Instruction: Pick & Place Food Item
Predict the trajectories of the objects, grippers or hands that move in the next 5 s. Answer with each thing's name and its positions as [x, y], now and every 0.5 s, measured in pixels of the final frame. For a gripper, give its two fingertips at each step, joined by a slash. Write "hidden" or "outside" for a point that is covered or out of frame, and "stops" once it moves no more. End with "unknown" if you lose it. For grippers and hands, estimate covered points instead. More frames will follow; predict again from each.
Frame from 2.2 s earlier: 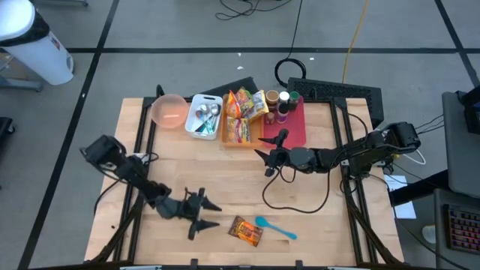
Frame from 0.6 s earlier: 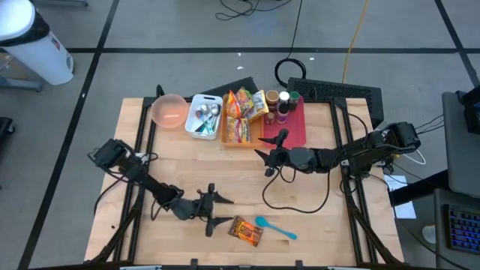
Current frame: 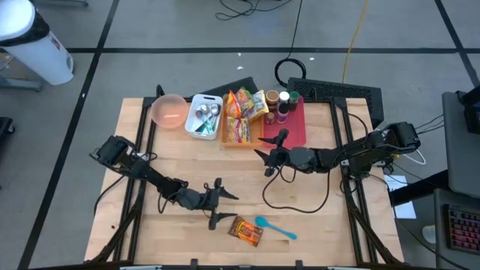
orange and brown snack packet: [246, 231] [246, 231] [248, 233] [251, 235] [253, 237] [253, 237] [253, 237] [256, 239] stops
robot's left gripper: [239, 200]/[238, 215] [233, 188]/[232, 200] [228, 205]/[230, 214] [232, 222]/[235, 231] [234, 228]/[238, 238] [235, 228]/[240, 237] [237, 229]/[242, 238] [240, 231]/[243, 239] [241, 229]/[243, 232] [243, 229]/[243, 229] [243, 232]/[243, 234]
robot's right gripper: [254, 149]/[258, 139] [253, 149]/[257, 139] [250, 168]/[251, 157] [251, 188]/[251, 177] [256, 198]/[256, 186] stops

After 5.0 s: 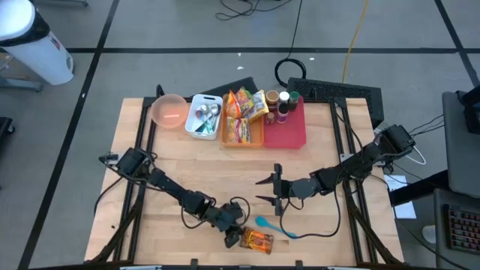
robot's left gripper: [243, 232]/[243, 234] [242, 229]/[245, 237] [244, 233]/[247, 243] [240, 238]/[243, 247] [238, 239]/[242, 248] [239, 239]/[242, 248] [238, 241]/[242, 249] [237, 240]/[242, 248] [233, 236]/[238, 244] stops
robot's right gripper: [255, 196]/[255, 185] [255, 196]/[255, 185] [255, 196]/[255, 185] [258, 198]/[258, 187] [276, 225]/[273, 214] [278, 244]/[274, 233] [279, 248]/[275, 238] [271, 245]/[267, 235] [270, 244]/[267, 234] [267, 244]/[264, 234] [266, 240]/[263, 230]

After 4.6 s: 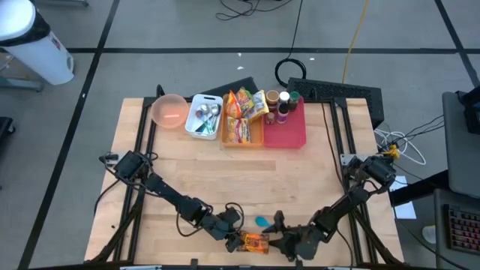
orange and brown snack packet: [253, 242] [253, 242] [253, 242] [253, 241] [251, 241] [251, 241] [251, 242] [251, 241] [251, 236] [257, 234] [268, 226]
robot's left gripper: [234, 234]/[239, 242] [232, 235]/[237, 243] [230, 236]/[235, 244] [227, 235]/[229, 239] [231, 235]/[233, 238] [231, 234]/[234, 240] [231, 233]/[235, 241] [237, 233]/[239, 239] [240, 232]/[242, 237] [242, 224]/[243, 229] [256, 226]/[256, 231]
robot's right gripper: [266, 243]/[262, 232] [267, 241]/[264, 230] [270, 241]/[267, 231] [268, 244]/[265, 234] [266, 243]/[263, 233] [266, 243]/[263, 232] [266, 244]/[262, 234] [264, 242]/[262, 234] [263, 238]/[262, 237] [268, 233]/[268, 233] [280, 225]/[280, 225]

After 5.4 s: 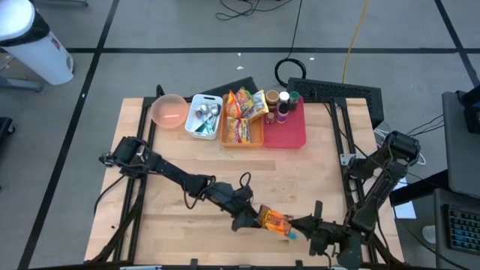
orange and brown snack packet: [275, 221] [273, 218] [273, 217] [273, 217] [273, 217] [273, 215] [273, 209] [272, 204] [257, 177] [244, 159] [240, 156]
robot's left gripper: [262, 219]/[261, 227] [264, 211]/[266, 218] [265, 212]/[265, 216] [265, 211]/[265, 214] [265, 212]/[265, 213] [265, 213]/[265, 213] [265, 211]/[265, 211] [266, 204]/[266, 204] [249, 169]/[249, 170] [232, 158]/[232, 158] [232, 154]/[232, 154]
robot's right gripper: [289, 223]/[289, 223] [287, 219]/[287, 219] [287, 220]/[287, 220] [287, 220]/[287, 220] [287, 220]/[287, 220] [287, 226]/[287, 225] [286, 229]/[287, 221] [294, 233]/[294, 220] [282, 205]/[285, 192] [252, 168]/[253, 156] [240, 157]/[241, 147]

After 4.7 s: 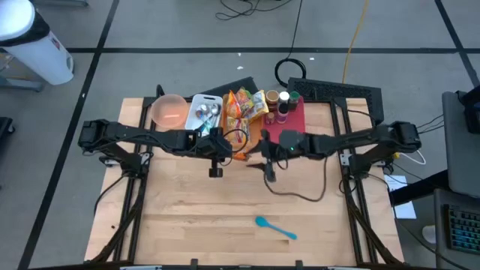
orange and brown snack packet: [240, 156] [240, 156] [241, 157] [241, 157] [241, 152] [248, 147] [262, 144] [258, 148] stops
robot's left gripper: [231, 154]/[231, 154] [234, 155]/[234, 155] [233, 156]/[233, 157] [234, 155]/[233, 157] [228, 143]/[228, 152] [202, 139]/[201, 151] [204, 139]/[204, 151] [225, 138]/[225, 151] [244, 141]/[243, 153] stops
robot's right gripper: [246, 167]/[245, 155] [237, 158]/[238, 148] [236, 159]/[236, 153] [236, 156]/[236, 156] [237, 153]/[237, 153] [248, 146]/[248, 146] [263, 143]/[263, 143] [262, 150]/[262, 150] [258, 148]/[258, 148] stops

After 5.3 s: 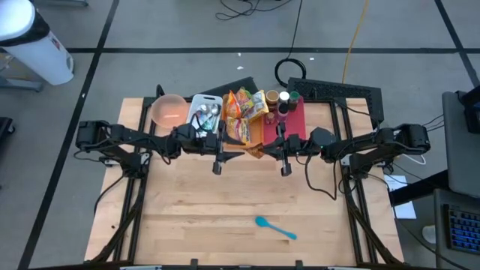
orange and brown snack packet: [256, 151] [255, 150] [252, 152] [250, 151] [248, 150] [247, 150] [247, 150] [247, 149] [248, 146] [261, 132] [271, 119]
robot's left gripper: [246, 145]/[245, 153] [246, 147]/[246, 147] [246, 147]/[246, 147] [245, 147]/[245, 147] [244, 147]/[244, 147] [244, 147]/[244, 147] [244, 147]/[244, 147] [244, 146]/[244, 147] [245, 146]/[245, 154] [229, 141]/[230, 152] [219, 159]/[218, 170]
robot's right gripper: [258, 149]/[258, 149] [258, 149]/[258, 149] [258, 152]/[258, 146] [258, 154]/[257, 145] [253, 153]/[253, 145] [252, 152]/[253, 144] [246, 150]/[247, 146] [247, 146]/[247, 146] [248, 142]/[248, 142] [259, 131]/[259, 131] [273, 112]/[273, 112]

